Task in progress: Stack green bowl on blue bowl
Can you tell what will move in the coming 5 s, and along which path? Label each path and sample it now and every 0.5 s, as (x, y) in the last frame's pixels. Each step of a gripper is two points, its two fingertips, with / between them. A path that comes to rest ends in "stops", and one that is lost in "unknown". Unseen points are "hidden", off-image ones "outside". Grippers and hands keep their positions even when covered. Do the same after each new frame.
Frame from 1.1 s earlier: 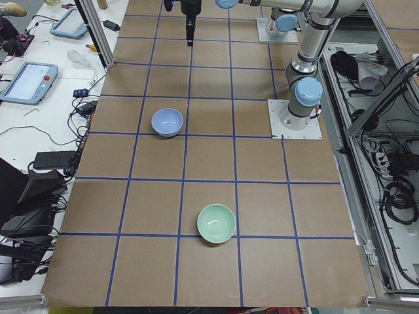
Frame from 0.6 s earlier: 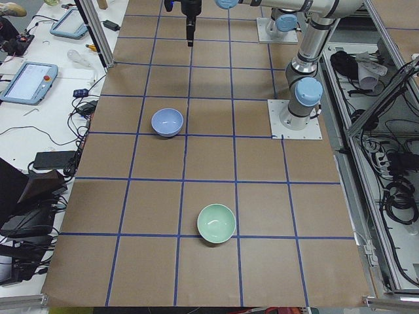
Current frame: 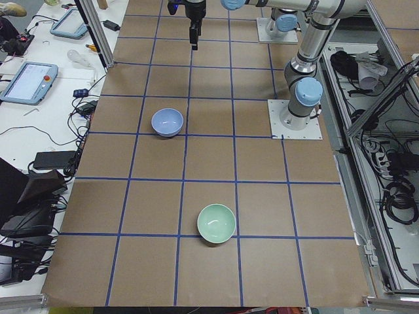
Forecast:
green bowl: (217, 224) (217, 224) (217, 224) (217, 224) (217, 224) (217, 224) (217, 224) (217, 224) (216, 224) (215, 223) (204, 208)
robot's left gripper: (195, 51)/(198, 38) (197, 82)/(206, 67) (203, 136)/(219, 120) (207, 182)/(228, 174) (218, 212)/(241, 210) (222, 223)/(244, 223) (222, 223)/(243, 224) (222, 226)/(240, 227) (228, 227)/(233, 228) (230, 229)/(230, 229) (222, 223)/(222, 223)

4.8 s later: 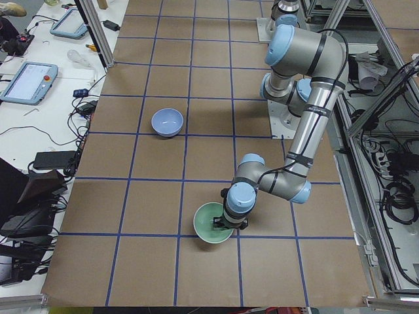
green bowl: (213, 223) (188, 182) (164, 141) (162, 111) (163, 107) (165, 113) (167, 120) stops
robot's left gripper: (228, 228)/(228, 228) (207, 200)/(207, 200) (182, 146)/(182, 146) (177, 111)/(177, 111) (181, 117)/(181, 117) (182, 121)/(182, 121) (177, 122)/(185, 122) (172, 112)/(190, 112) (181, 86)/(201, 80) (188, 61)/(202, 49) (190, 49)/(194, 35)

